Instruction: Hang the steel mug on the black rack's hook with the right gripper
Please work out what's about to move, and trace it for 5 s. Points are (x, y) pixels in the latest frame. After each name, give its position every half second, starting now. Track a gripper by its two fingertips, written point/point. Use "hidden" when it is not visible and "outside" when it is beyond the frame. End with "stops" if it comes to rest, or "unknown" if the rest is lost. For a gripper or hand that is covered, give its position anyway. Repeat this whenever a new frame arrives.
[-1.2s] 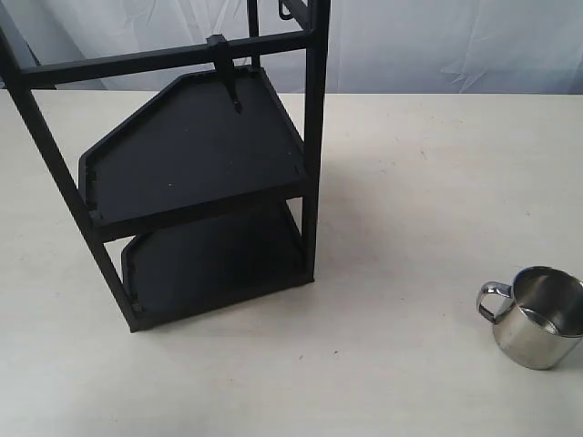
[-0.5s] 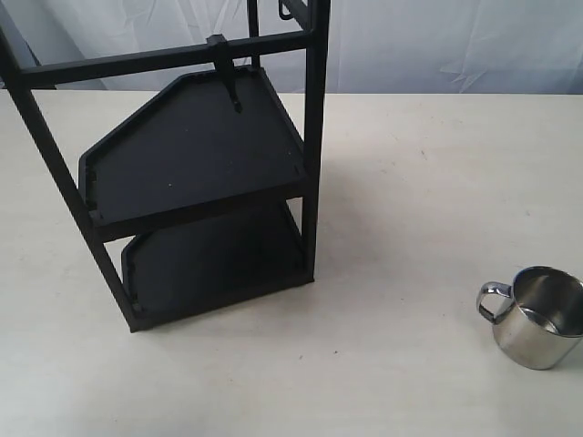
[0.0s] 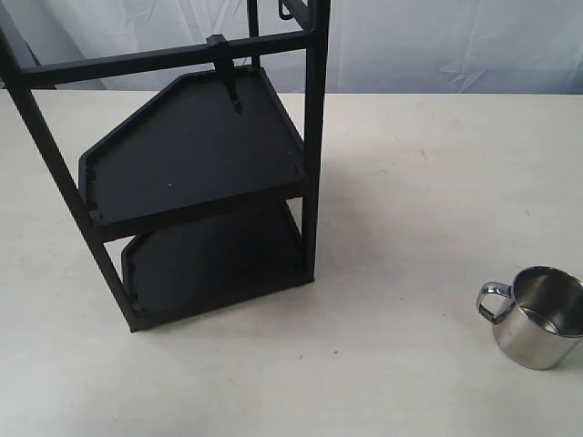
steel mug: (537, 318) (537, 318) (477, 266) (417, 214) (323, 171) (260, 160) (261, 176) (264, 172) stops
robot's right gripper: outside (554, 292)/outside (560, 295)/(568, 296) (505, 250)/(508, 251) (339, 190)/(341, 192) (300, 179)/(302, 180) (308, 195)/(315, 199) (298, 194)/(335, 216) (317, 149)/(356, 173) (447, 124)/(450, 125) (517, 86)/(517, 86)

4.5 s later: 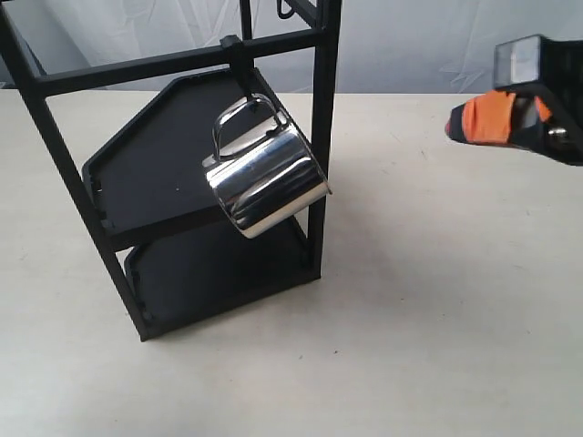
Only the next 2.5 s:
robot's right gripper: (447, 124)/(450, 125) (517, 86)/(517, 86) outside outside stops

